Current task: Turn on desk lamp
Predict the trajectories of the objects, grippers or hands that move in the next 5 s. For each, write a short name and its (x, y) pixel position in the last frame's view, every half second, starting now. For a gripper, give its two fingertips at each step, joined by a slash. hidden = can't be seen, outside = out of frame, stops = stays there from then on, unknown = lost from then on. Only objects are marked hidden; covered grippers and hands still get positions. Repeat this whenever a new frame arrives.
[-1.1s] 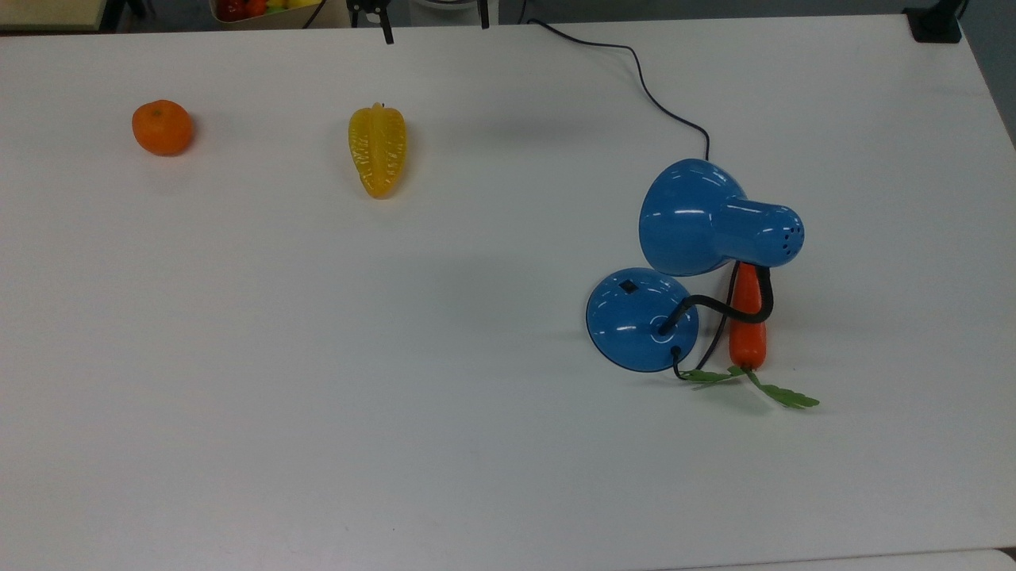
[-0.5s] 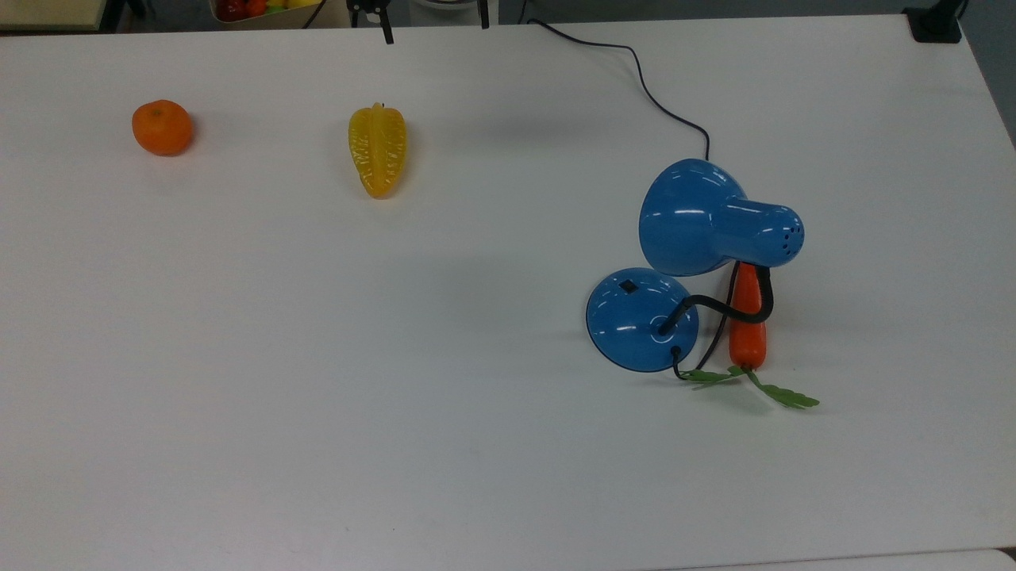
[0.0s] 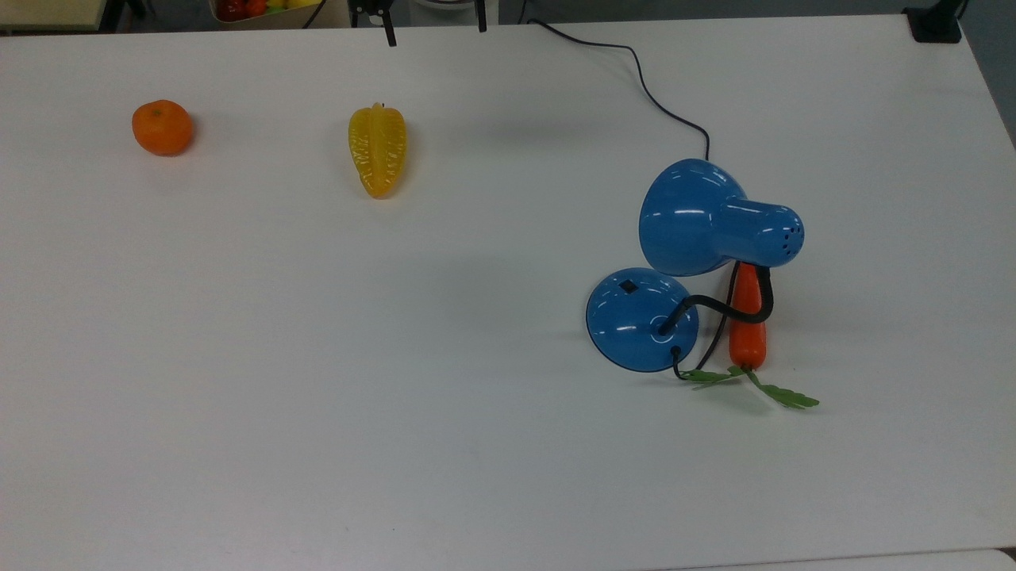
gripper: (398, 37)/(479, 27) (423, 43)/(457, 39) (448, 45)/(449, 45) (450, 50)/(451, 50) (485, 97)/(486, 97) (521, 159)/(522, 159) (570, 214)/(571, 214) (592, 242)/(593, 242) (616, 265)/(617, 265) (624, 289)/(624, 289) (633, 291)/(633, 291)

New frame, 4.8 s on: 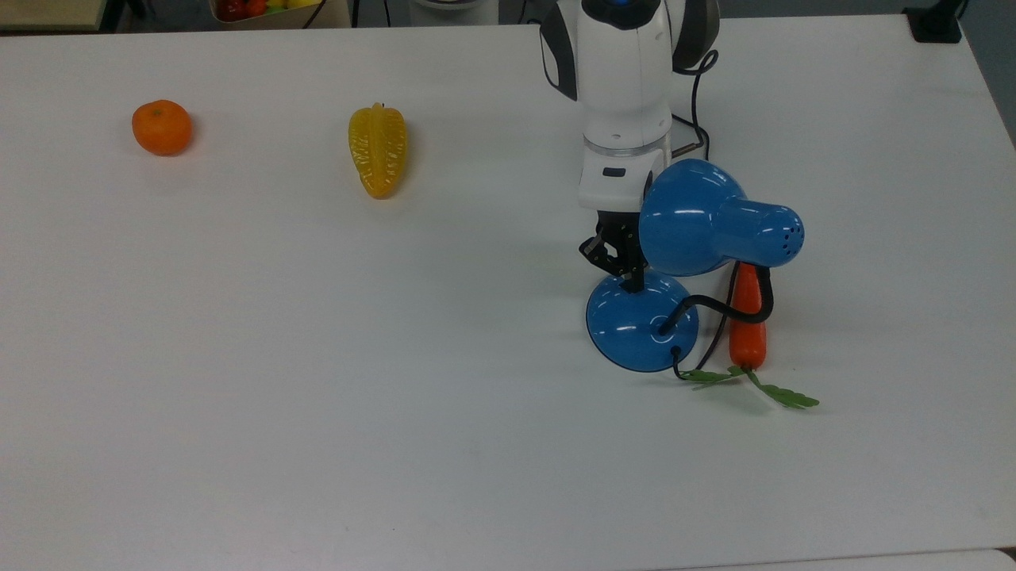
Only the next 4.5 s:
gripper: (634, 290)/(634, 290) (632, 292)/(633, 291) (632, 292)/(633, 292) (632, 292)/(633, 292) (632, 294)/(633, 294) (631, 293)/(631, 293) (605, 223)/(608, 222) (558, 155)/(605, 136) (509, 62)/(586, 43) (452, 3)/outside

